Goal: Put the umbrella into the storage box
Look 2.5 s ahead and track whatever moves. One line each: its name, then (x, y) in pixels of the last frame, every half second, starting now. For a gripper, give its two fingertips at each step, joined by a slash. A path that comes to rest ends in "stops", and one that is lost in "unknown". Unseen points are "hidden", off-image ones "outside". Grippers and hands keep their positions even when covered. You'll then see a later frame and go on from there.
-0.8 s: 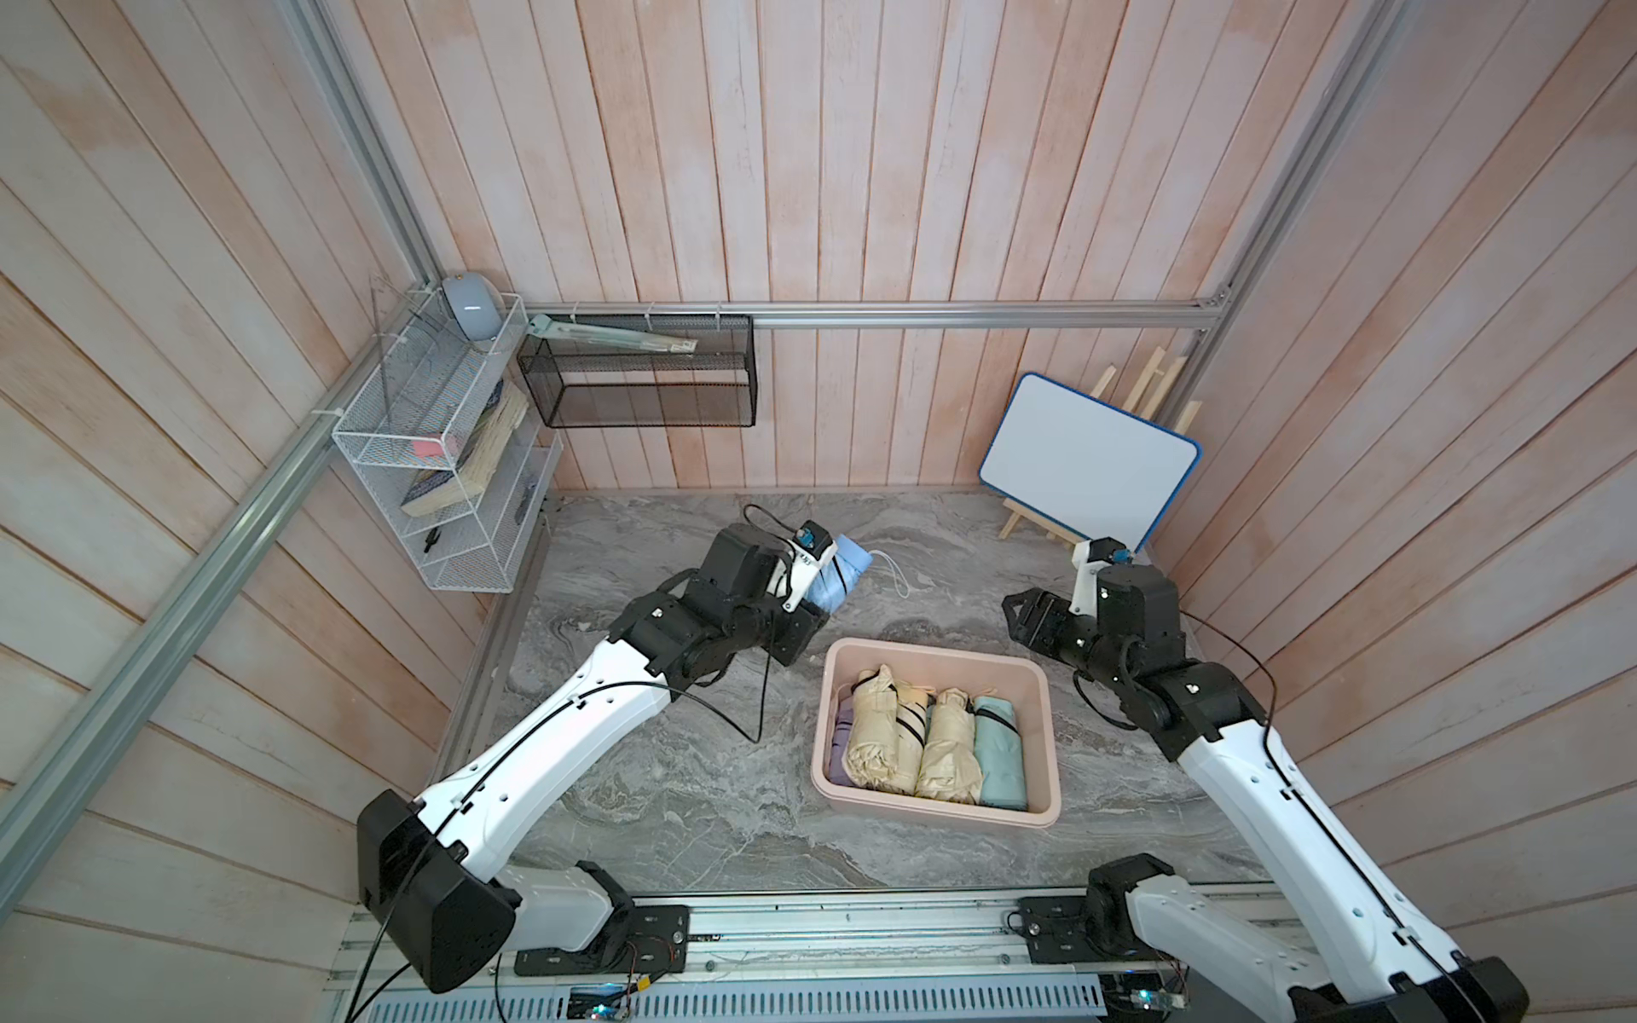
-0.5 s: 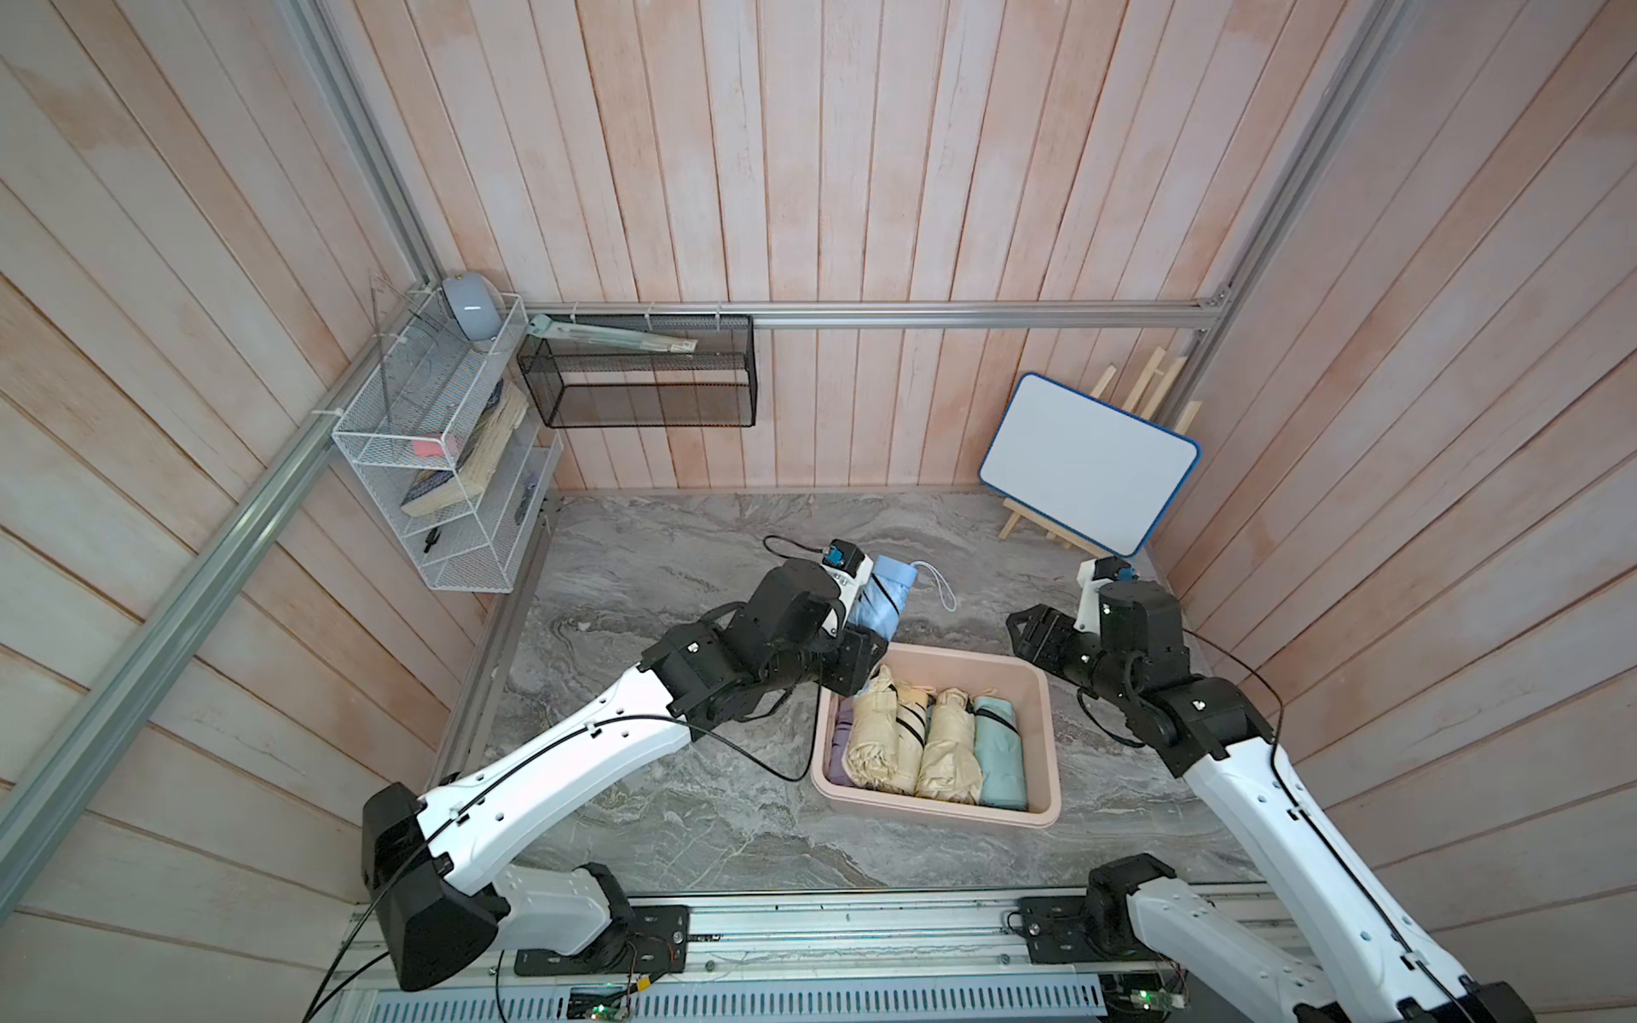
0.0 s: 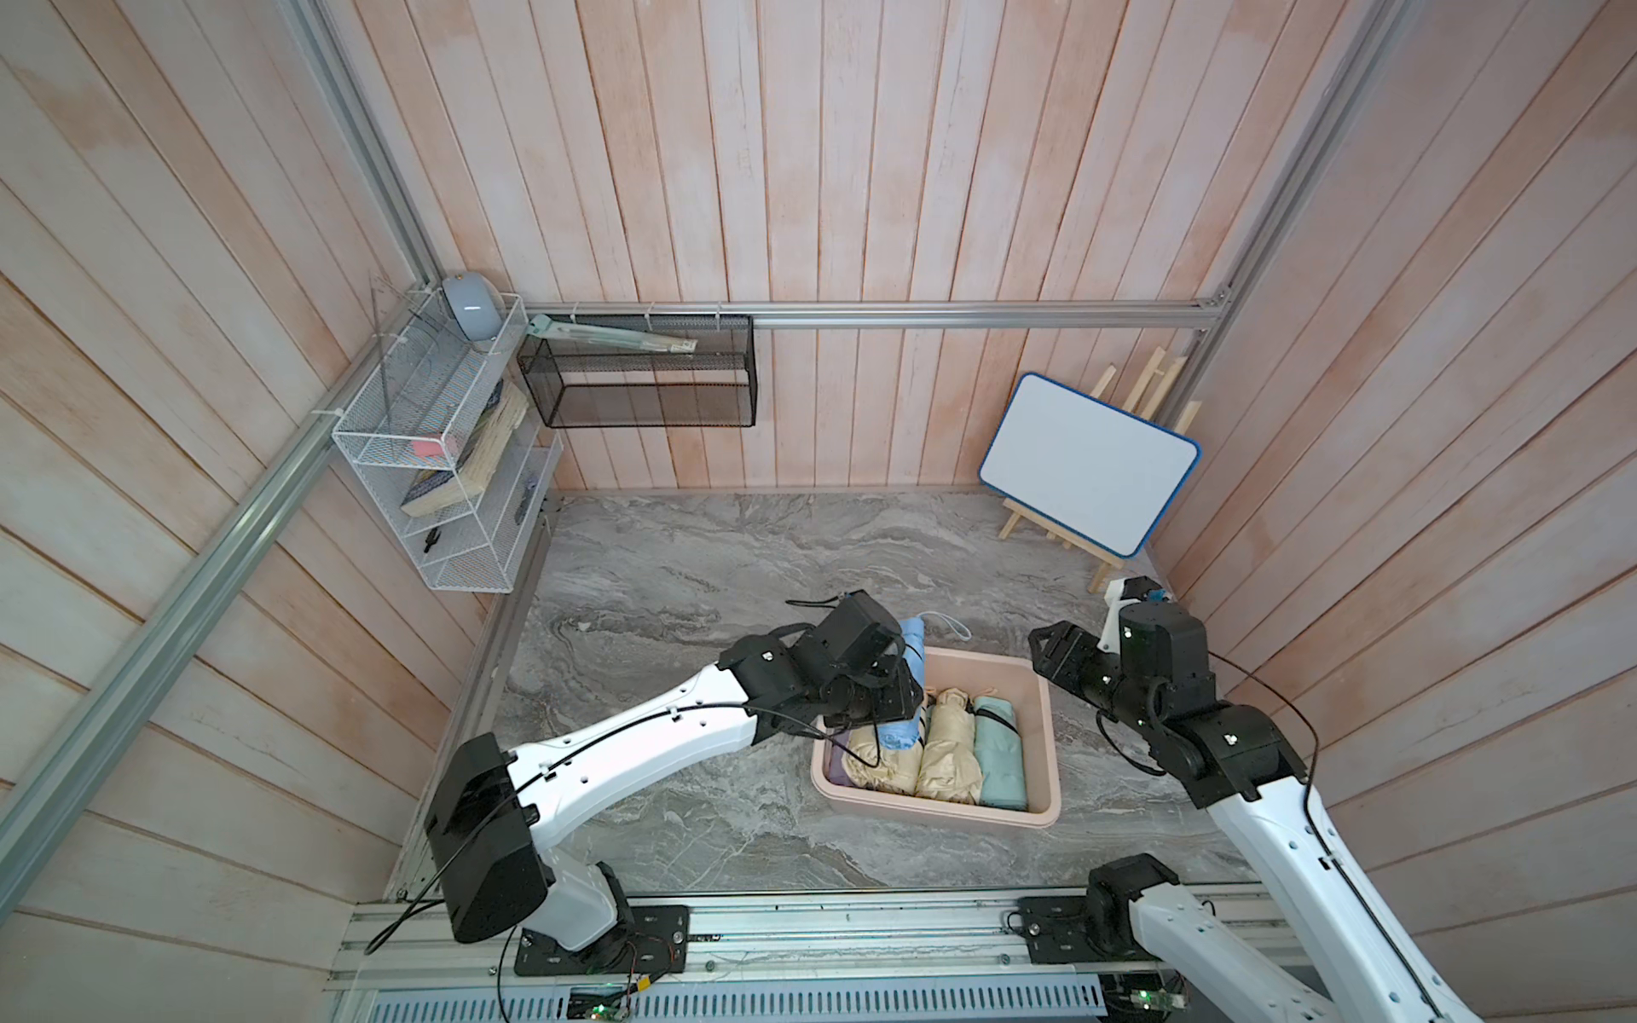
light blue folded umbrella: (905, 683) (918, 729) stops
robot's left gripper: (890, 701)/(920, 696) (906, 733)/(938, 729) (901, 727)/(963, 724) (848, 646)/(920, 637) (621, 604)/(691, 588) (572, 635)/(637, 618)
robot's right gripper: (1031, 634)/(1066, 654) (1039, 646)/(1073, 667) (1045, 652)/(1080, 674) (1046, 641)/(1087, 661) (1081, 622)/(1139, 647) (1061, 634)/(1115, 648)

